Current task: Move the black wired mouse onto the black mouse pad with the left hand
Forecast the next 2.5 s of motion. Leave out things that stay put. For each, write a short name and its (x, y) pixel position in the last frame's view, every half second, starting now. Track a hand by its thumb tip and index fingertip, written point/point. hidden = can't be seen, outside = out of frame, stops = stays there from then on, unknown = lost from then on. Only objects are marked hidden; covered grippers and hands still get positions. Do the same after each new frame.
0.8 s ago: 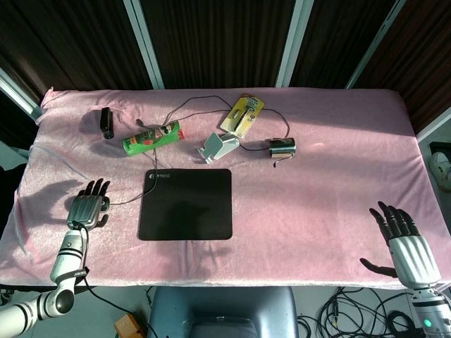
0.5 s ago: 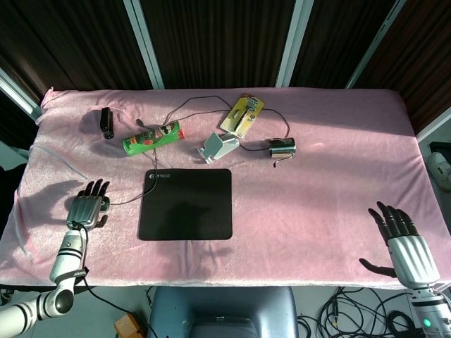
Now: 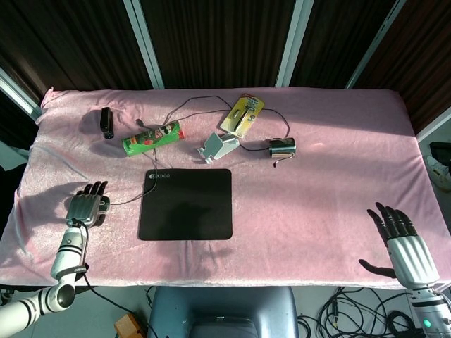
black wired mouse: (92, 204) (97, 202) (140, 200) (169, 201) (173, 204) (173, 204)
left robot hand: (104, 214)/(106, 182) (109, 211)/(110, 192) (150, 209)/(151, 190) (179, 212)/(184, 187) (172, 219)/(181, 185) (151, 219)/(161, 186)
right robot hand: (359, 260)/(367, 210) (359, 261)/(366, 210) (356, 263)/(362, 212) (354, 265)/(357, 214) stops

